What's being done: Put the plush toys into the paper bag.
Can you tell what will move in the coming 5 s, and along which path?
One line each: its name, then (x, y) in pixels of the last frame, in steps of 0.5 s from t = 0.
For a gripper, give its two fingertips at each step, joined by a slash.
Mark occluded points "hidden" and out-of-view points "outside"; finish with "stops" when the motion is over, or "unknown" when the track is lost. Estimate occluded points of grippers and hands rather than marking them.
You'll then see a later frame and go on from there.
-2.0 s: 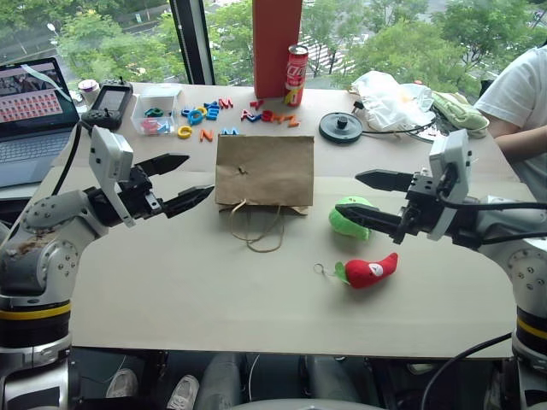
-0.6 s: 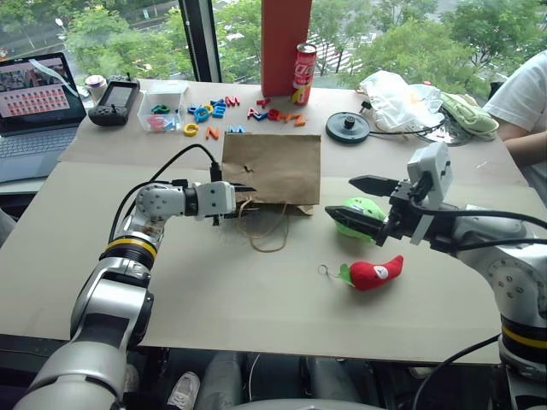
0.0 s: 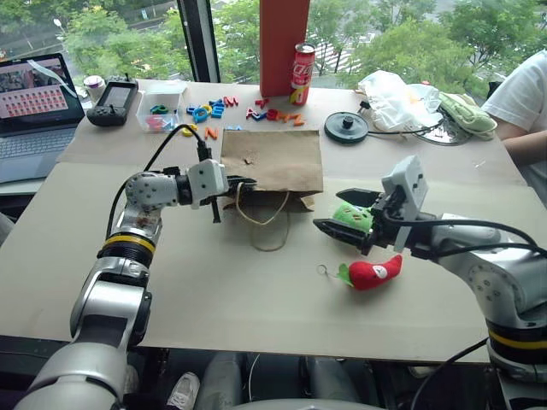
green plush toy: (358, 218) (357, 217) (357, 217) (354, 217) (353, 217) (356, 217) (355, 217) (352, 216) (351, 216) (381, 181) (362, 160)
left gripper: (257, 181)/(256, 186) (253, 145)/(252, 149) (256, 148)/(254, 152) (259, 138)/(257, 143) (261, 132)/(259, 136) (262, 130)/(260, 134) (262, 131)/(261, 135) (263, 141)/(262, 145) (268, 143)/(267, 148) stops
right gripper: (335, 194)/(312, 221) (301, 202)/(278, 224) (297, 187)/(288, 195) (285, 202)/(278, 208) (281, 207)/(276, 211) (303, 186)/(297, 191) (339, 179)/(328, 185) (370, 202)/(345, 218) (368, 210)/(338, 229) (395, 176)/(368, 195) (376, 155)/(350, 176)

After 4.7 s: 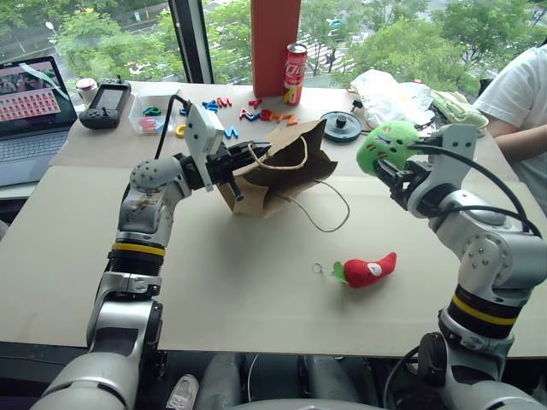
brown paper bag: (275, 169) (275, 170) (274, 170) (266, 169) stops
green plush toy: (389, 149) (344, 168) (303, 182) (297, 159) (294, 174) (292, 180) (292, 180) (283, 176) (273, 172) (273, 173) (270, 175)
left gripper: (271, 144)/(269, 149) (272, 144)/(270, 149) (273, 145)/(271, 149) (276, 148)/(274, 152) (275, 148)/(273, 153) (274, 149)/(273, 153) (274, 149)/(273, 153) (274, 149)/(273, 153) (274, 150)/(272, 154) (272, 150)/(270, 155) (269, 158)/(267, 163)
right gripper: (402, 148)/(375, 164) (359, 161)/(333, 183) (319, 168)/(294, 196) (308, 145)/(286, 167) (302, 153)/(276, 175) (310, 163)/(286, 188) (315, 177)/(303, 190) (294, 178)/(288, 182) (286, 176)/(282, 180) (319, 182)/(315, 185) (366, 235)/(360, 258)

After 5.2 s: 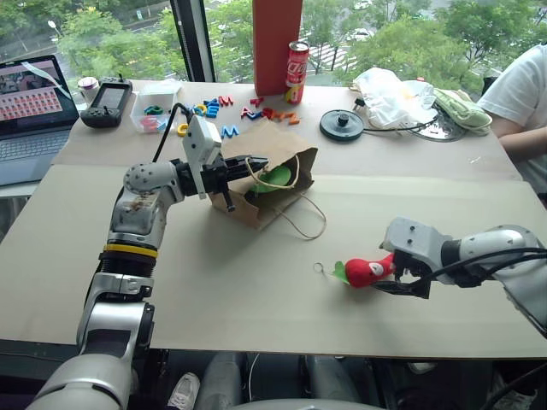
green plush toy: (270, 177) (267, 180) (267, 181) (266, 180) hidden hidden hidden (269, 190) (268, 191) (267, 194) (267, 189)
red chili plush toy: (365, 272) (363, 270) (357, 260) (323, 230) (286, 208) (249, 200) hidden (249, 208) (248, 210) (245, 213) (246, 205)
right gripper: (379, 247)/(371, 284) (384, 256)/(380, 283) (380, 263)/(379, 272) (347, 242)/(345, 249) (302, 220)/(300, 227) (256, 208)/(254, 214) (247, 190)/(238, 206) (278, 190)/(269, 218) (275, 214)/(270, 237) (275, 218)/(271, 228) (279, 209)/(274, 215)

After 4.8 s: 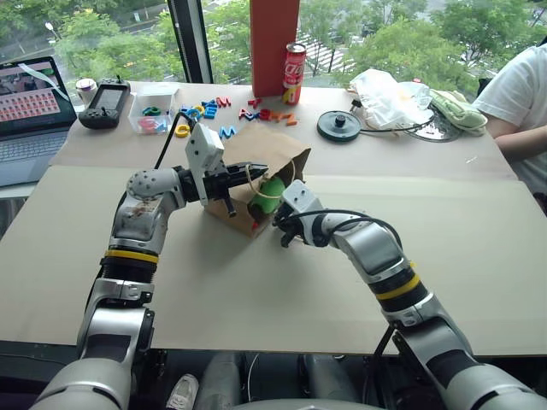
brown paper bag: (256, 177) (259, 172) (263, 167) (264, 163) stops
green plush toy: (267, 194) (266, 181) (266, 169) (264, 161) (262, 161) (262, 161) (260, 160) (258, 160) hidden hidden hidden
red chili plush toy: (245, 212) (248, 194) (251, 177) (251, 166) (249, 165) (249, 165) (248, 165) (248, 164) hidden hidden hidden
left gripper: (268, 167)/(267, 171) (258, 157)/(258, 161) (247, 147)/(250, 150) (226, 139)/(239, 144) (196, 148)/(220, 155) (197, 173)/(219, 183) (222, 183)/(246, 200) (236, 186)/(263, 205) (248, 183)/(274, 204) (247, 182)/(274, 201) (247, 178)/(267, 194)
right gripper: (276, 219)/(273, 224) (283, 195)/(277, 202) (291, 171)/(281, 180) (306, 141)/(286, 159) (319, 141)/(294, 164) (304, 172)/(295, 181) (284, 165)/(280, 171) (269, 165)/(265, 171) (262, 167)/(258, 173) (255, 169)/(250, 175) (248, 170)/(243, 176)

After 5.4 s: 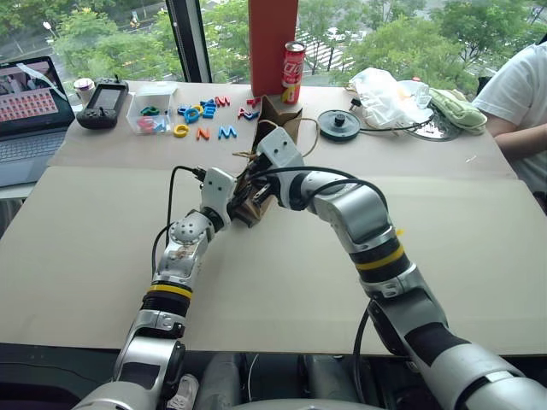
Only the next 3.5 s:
brown paper bag: (265, 162) (272, 183) (283, 209) (293, 236) (290, 236) (288, 236) (284, 231) (283, 231)
left gripper: (249, 182)/(255, 185) (250, 197)/(254, 201) (254, 215)/(257, 221) (258, 233)/(260, 241) (254, 226)/(256, 244) (244, 217)/(249, 242) (217, 192)/(218, 224) (203, 173)/(203, 205)
right gripper: (250, 168)/(246, 174) (296, 171)/(292, 176) (340, 175)/(337, 178) (384, 179)/(381, 181) (375, 211)/(372, 214) (377, 208)/(375, 211) (376, 207)/(373, 209) (373, 197)/(372, 200)

